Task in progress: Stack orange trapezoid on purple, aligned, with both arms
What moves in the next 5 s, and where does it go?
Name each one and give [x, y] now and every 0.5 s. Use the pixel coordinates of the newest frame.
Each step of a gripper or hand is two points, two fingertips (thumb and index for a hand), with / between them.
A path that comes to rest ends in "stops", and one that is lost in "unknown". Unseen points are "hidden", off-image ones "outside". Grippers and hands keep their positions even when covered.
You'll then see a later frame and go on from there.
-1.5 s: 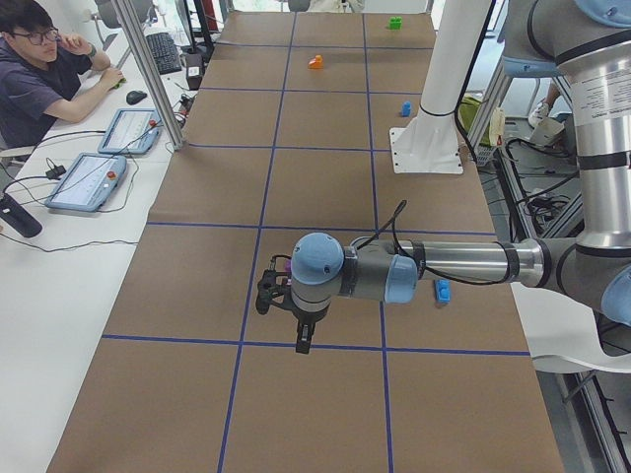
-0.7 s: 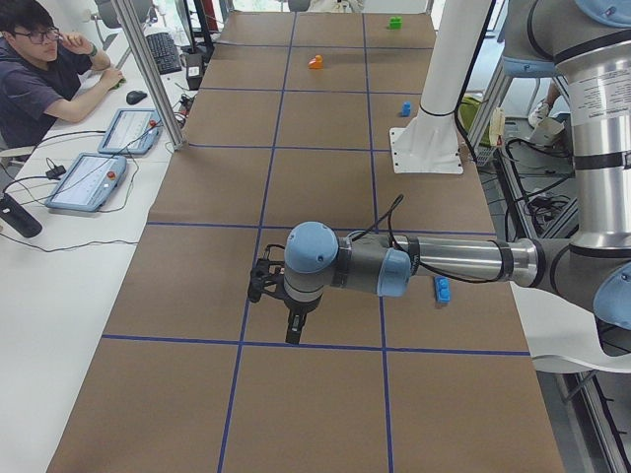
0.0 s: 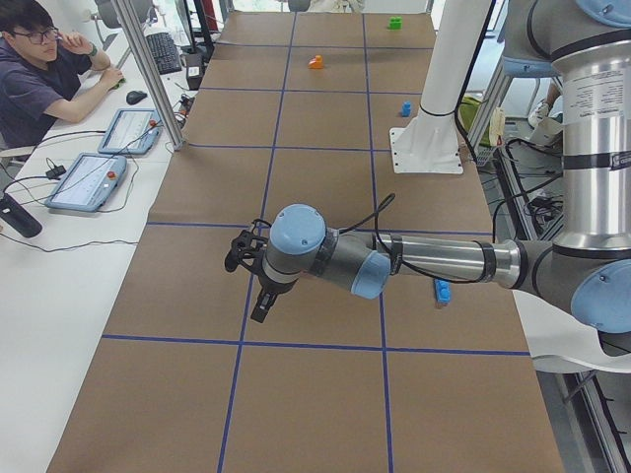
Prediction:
purple trapezoid block: hidden hidden hidden [301, 265] [300, 265] [300, 265] [299, 261] [302, 234] [307, 196] [312, 158] [314, 143]
hand on the left: [61, 42]/[57, 35] [61, 43]/[57, 36] [60, 43]/[56, 36] [60, 43]/[57, 36] [62, 42]/[58, 36] [63, 42]/[59, 36] [64, 42]/[60, 36] [68, 47]/[67, 43] [75, 54]/[77, 54] [81, 60]/[87, 65] [86, 71]/[93, 78]
robot's left gripper: [260, 314]/[276, 281] [269, 296]/[281, 265] [281, 286]/[286, 258] [294, 277]/[299, 253] [301, 275]/[306, 252] [306, 273]/[309, 259] [307, 271]/[309, 262] [299, 241]/[301, 233] [299, 187]/[301, 180] [318, 151]/[319, 145] [320, 144]/[321, 139]
robot's right gripper: [327, 2]/outside [325, 7]/[320, 3] [324, 17]/[319, 11] stops

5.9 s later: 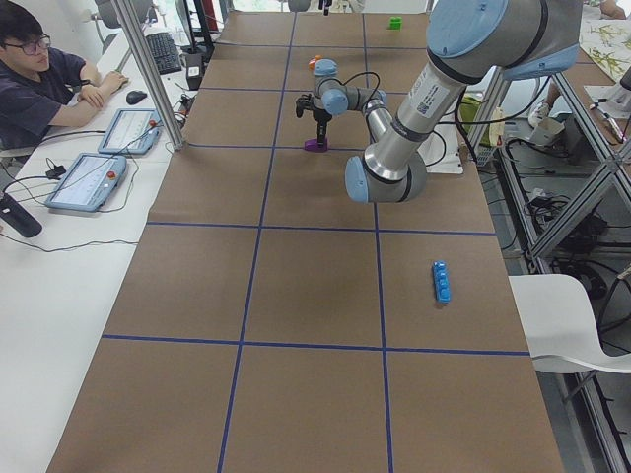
orange trapezoid block: [315, 62] hidden hidden hidden hidden [315, 62] [315, 62] [315, 63] [315, 64] [312, 72] [309, 80]
robot's left gripper: [321, 148]/[322, 141] [318, 146]/[320, 132] [309, 135]/[316, 120] [282, 170]/[297, 154] [272, 183]/[290, 166] [272, 183]/[290, 166] [272, 182]/[290, 165] [272, 182]/[290, 165] [272, 182]/[289, 165] [272, 183]/[290, 166] [269, 196]/[286, 178]
robot's right gripper: [326, 18]/[321, 13] [326, 18]/[321, 13] [325, 18]/[321, 13] [324, 30]/[322, 23] [320, 52]/[320, 44] [316, 60]/[316, 52] [317, 66]/[317, 57] [317, 68]/[318, 62] [317, 68]/[317, 63] [315, 67]/[315, 64] [306, 74]/[306, 71]

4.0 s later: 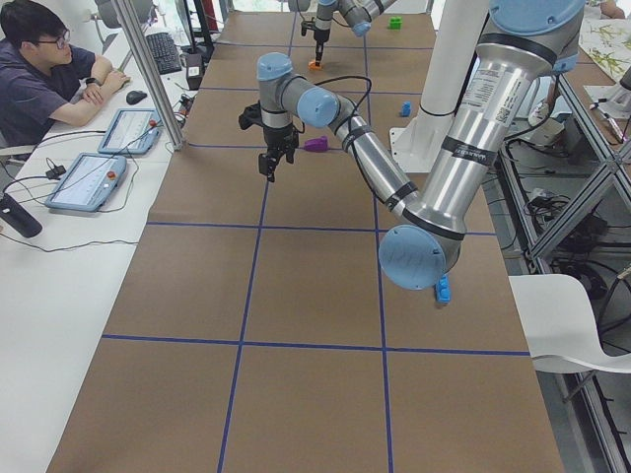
orange trapezoid block: [315, 64] [312, 72] [309, 80] [306, 88] [312, 108] [316, 119] [321, 127] [322, 131] stops
robot's left gripper: [272, 182]/[290, 165] [272, 183]/[290, 166] [269, 196]/[286, 178] [264, 220]/[281, 200] [260, 245]/[279, 221] [263, 251]/[282, 226] stops
robot's right gripper: [317, 68]/[317, 63] [315, 67]/[315, 64] [306, 74]/[306, 71] [307, 91]/[307, 87] [314, 111]/[315, 107] [320, 129]/[321, 124] [324, 132]/[325, 127] [324, 133]/[324, 128] stops

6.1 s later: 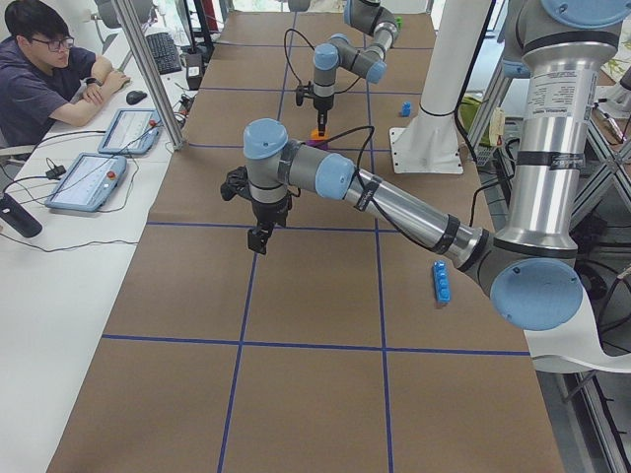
robot's left gripper: [262, 252]/[281, 227] [262, 252]/[281, 227] [262, 252]/[281, 227] [260, 252]/[279, 227] [260, 251]/[279, 226] [260, 251]/[278, 226] [259, 251]/[278, 226] [260, 251]/[278, 226] [259, 260]/[277, 234] [251, 294]/[271, 265] [275, 332]/[290, 298]
robot's right gripper: [321, 137]/[321, 132] [321, 138]/[321, 132] [320, 137]/[320, 132] [321, 138]/[321, 133] [321, 140]/[320, 135] [319, 143]/[319, 138] [319, 143]/[318, 130] [309, 119]/[309, 105] [287, 73]/[285, 62] [287, 38]/[285, 27] [305, 23]/[302, 13]

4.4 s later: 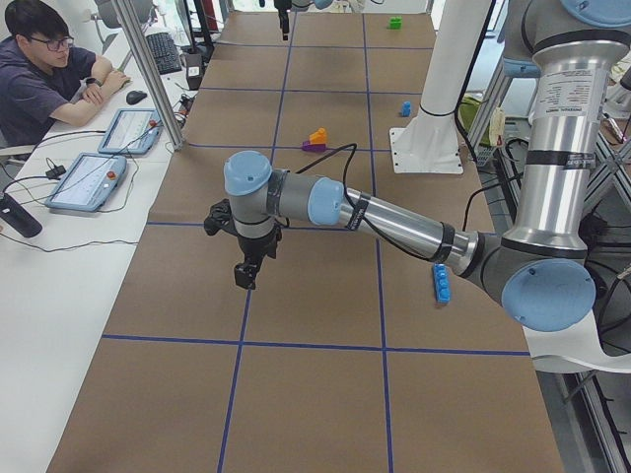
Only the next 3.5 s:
robot's left gripper: [252, 286]/[272, 258] [272, 329]/[288, 296] [281, 342]/[294, 307] [280, 340]/[291, 305] stops
robot's right gripper: [286, 43]/[283, 32] [302, 23]/[299, 13] [316, 19]/[315, 10] [319, 18]/[319, 9] [323, 17]/[322, 8] [325, 13]/[325, 3] stops

